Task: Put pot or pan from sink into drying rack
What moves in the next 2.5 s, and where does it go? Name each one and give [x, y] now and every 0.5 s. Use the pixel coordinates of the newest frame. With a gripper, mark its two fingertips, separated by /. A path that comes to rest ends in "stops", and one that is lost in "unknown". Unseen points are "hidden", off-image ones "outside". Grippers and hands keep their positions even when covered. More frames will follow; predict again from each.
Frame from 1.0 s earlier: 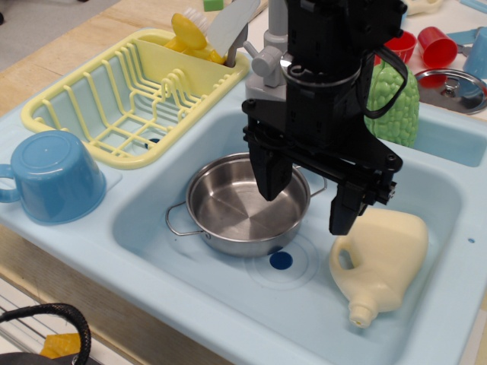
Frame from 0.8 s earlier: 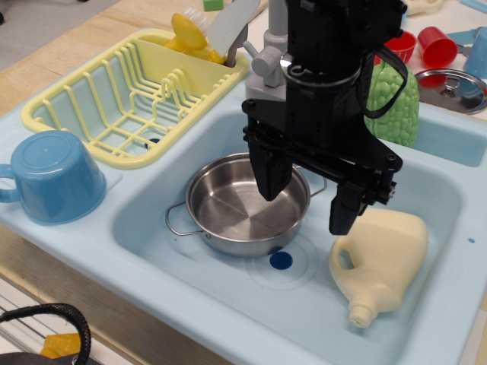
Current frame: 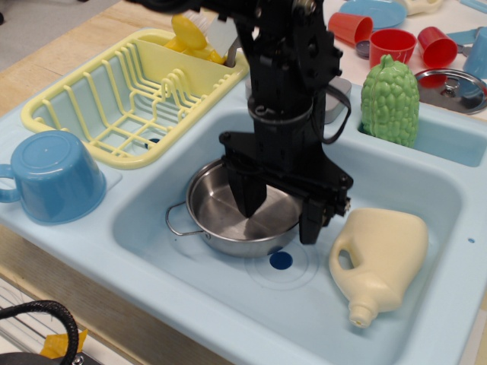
steel pot with two handles: [247, 205] [248, 206] [244, 206] [244, 183] [207, 113] [167, 75]
black robot gripper: [248, 217]/[307, 243] [272, 233]/[304, 250] [281, 240]/[294, 249] [285, 228]/[300, 239] [254, 160]/[269, 170] [217, 114]/[232, 123]

